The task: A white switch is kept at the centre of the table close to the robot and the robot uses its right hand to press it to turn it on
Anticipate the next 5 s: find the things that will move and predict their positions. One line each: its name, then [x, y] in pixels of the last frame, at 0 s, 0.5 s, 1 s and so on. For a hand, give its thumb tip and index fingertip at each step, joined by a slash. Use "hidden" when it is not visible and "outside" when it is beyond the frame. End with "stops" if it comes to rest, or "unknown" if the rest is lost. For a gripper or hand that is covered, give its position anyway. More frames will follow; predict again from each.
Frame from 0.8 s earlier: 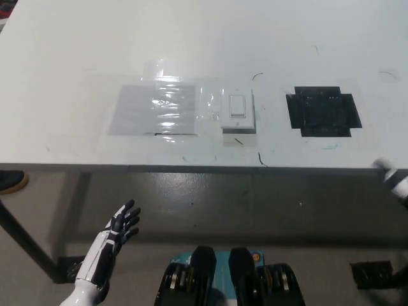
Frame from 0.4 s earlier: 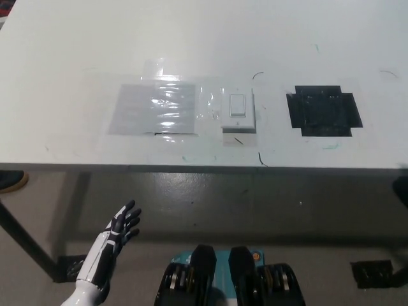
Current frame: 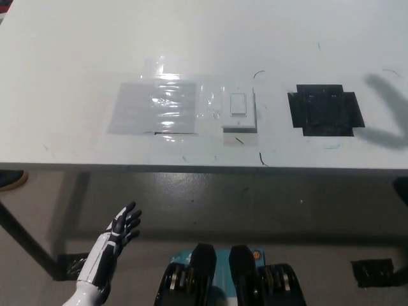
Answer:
right robot hand: outside [249, 17]/[231, 0] [235, 63]/[214, 17] [237, 103]/[215, 48] [243, 123]/[221, 73] [246, 135]/[221, 88] [249, 146]/[222, 100] [251, 152]/[223, 106] stops

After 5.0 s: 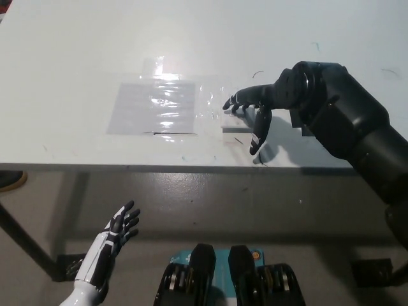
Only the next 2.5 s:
left robot hand: [121, 215]/[133, 201] [120, 217]/[133, 203] [121, 214]/[133, 201] [122, 209]/[134, 195] [122, 205]/[135, 191] [122, 205]/[135, 191]
right robot hand: [252, 154]/[223, 109] [252, 156]/[223, 112] [248, 66]/[225, 6] [301, 79]/[299, 3] [339, 119]/[356, 32] [319, 237]/[351, 159]

